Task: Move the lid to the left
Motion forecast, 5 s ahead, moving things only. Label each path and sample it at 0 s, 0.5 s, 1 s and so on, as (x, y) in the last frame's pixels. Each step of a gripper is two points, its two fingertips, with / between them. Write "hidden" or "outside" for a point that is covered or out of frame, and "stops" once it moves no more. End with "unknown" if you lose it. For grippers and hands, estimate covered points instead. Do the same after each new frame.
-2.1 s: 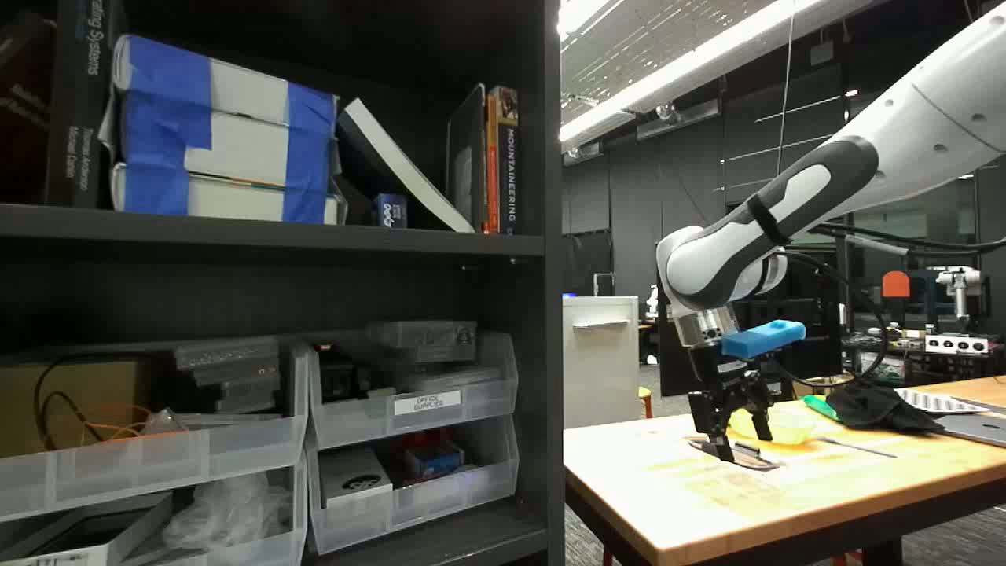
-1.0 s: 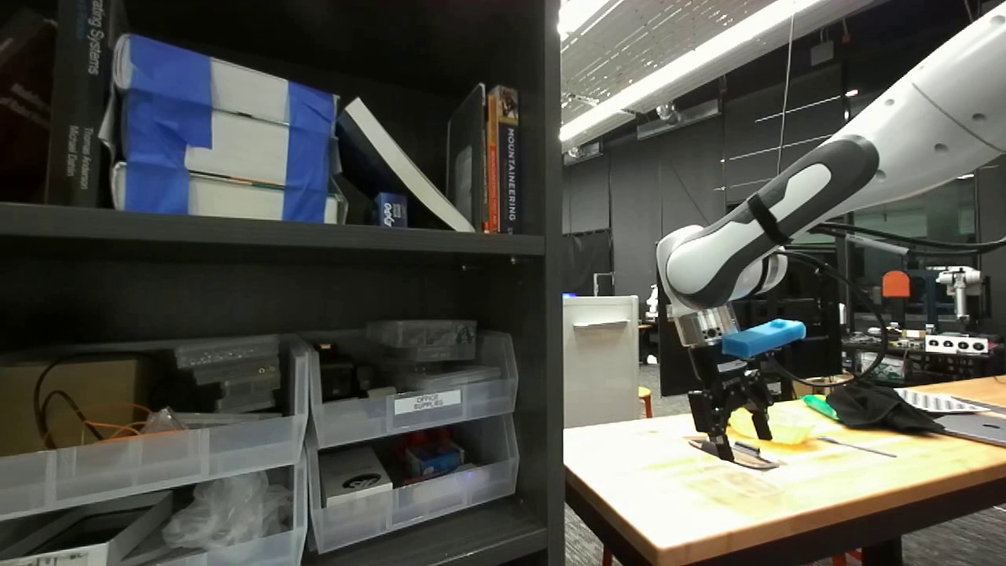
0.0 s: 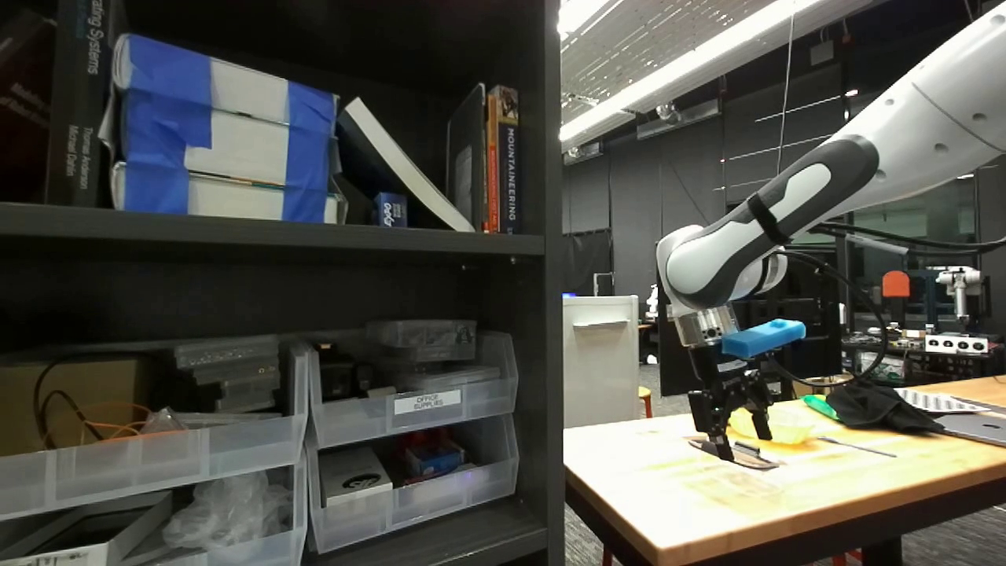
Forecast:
gripper: (764, 440)/(729, 459) (763, 442)/(728, 461) (744, 440)/(706, 455) (727, 435)/(687, 446) (735, 440)/(693, 451) (743, 441)/(701, 452) (744, 441)/(701, 452) (737, 449)/(694, 460) (726, 445)/(684, 453) (733, 440)/(693, 451) (739, 442)/(700, 458)

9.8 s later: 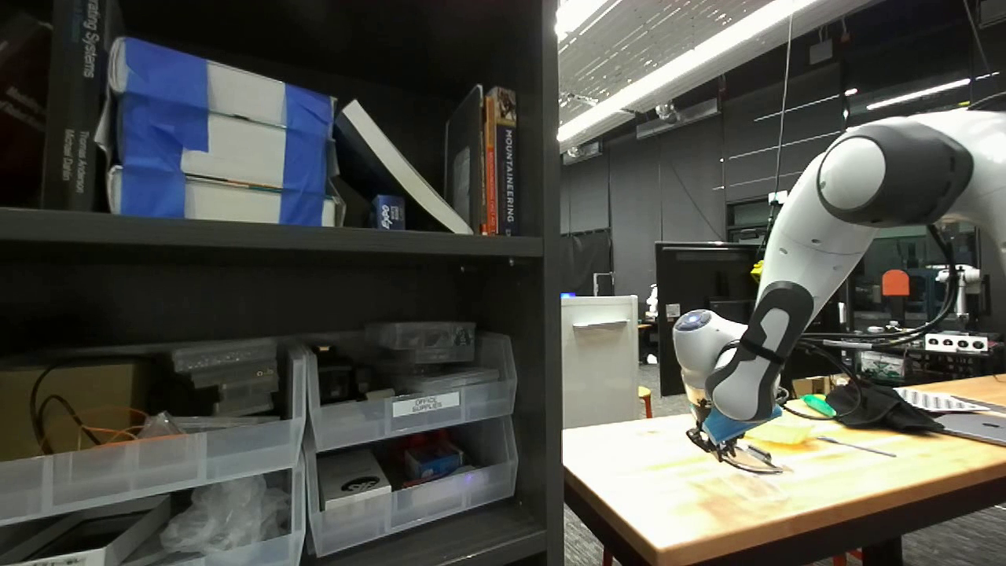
clear lid with dark rim: (734, 451) (730, 457) (726, 460) (718, 449) (708, 422) (705, 408) (684, 444) (677, 474) (690, 471) (696, 453) (697, 434)
gripper: (730, 453)/(720, 457) (724, 457)/(714, 461) (718, 452)/(708, 455) (712, 442)/(701, 444) (698, 397)/(688, 398) (701, 377)/(690, 376) (671, 430)/(660, 430) (662, 454)/(651, 454) (680, 456)/(669, 455) (692, 427)/(681, 425) (694, 411)/(682, 409)

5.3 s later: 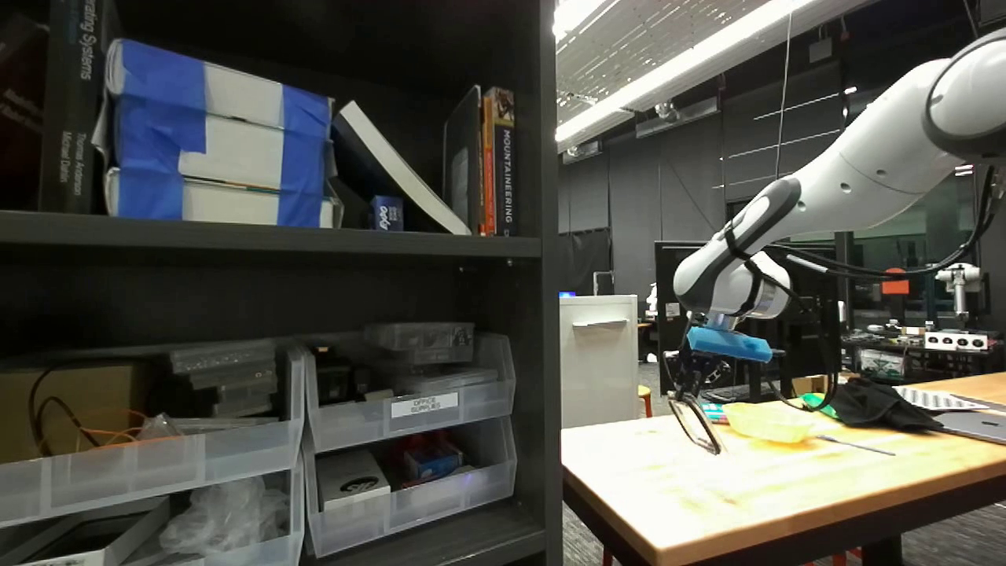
clear lid with dark rim: (693, 423) (701, 434) (699, 448) (702, 456) (708, 458) (694, 432) (696, 433) (688, 438) (677, 440) (689, 453) (700, 461)
gripper: (691, 402)/(680, 400) (699, 407)/(688, 405) (691, 429)/(680, 426) (696, 431)/(684, 428) (705, 438)/(693, 435) (693, 402)/(682, 398) (697, 405)/(685, 402) (692, 413)/(681, 410) (677, 413)/(666, 411) (687, 430)/(676, 429) (694, 433)/(683, 432)

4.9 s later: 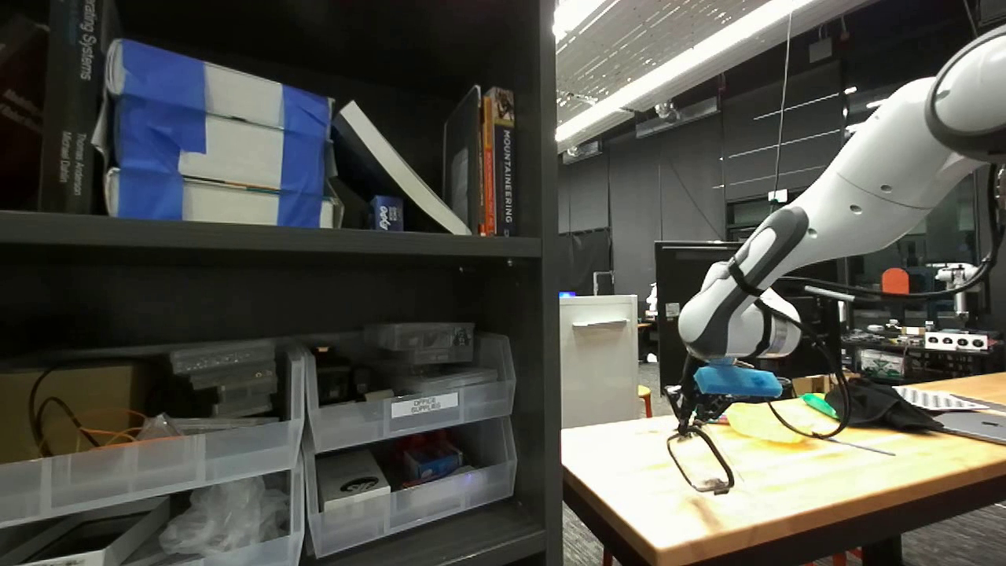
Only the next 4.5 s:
clear lid with dark rim: (699, 461) (700, 467) (701, 472) (695, 486) (684, 506) (682, 513) stops
gripper: (693, 433)/(682, 433) (696, 432)/(685, 432) (696, 443)/(685, 444) (688, 464)/(677, 467) (679, 500)/(668, 503) (687, 499)/(664, 506) (687, 499)/(664, 506) (687, 499)/(664, 506) (680, 477)/(640, 483) (676, 457)/(632, 457)

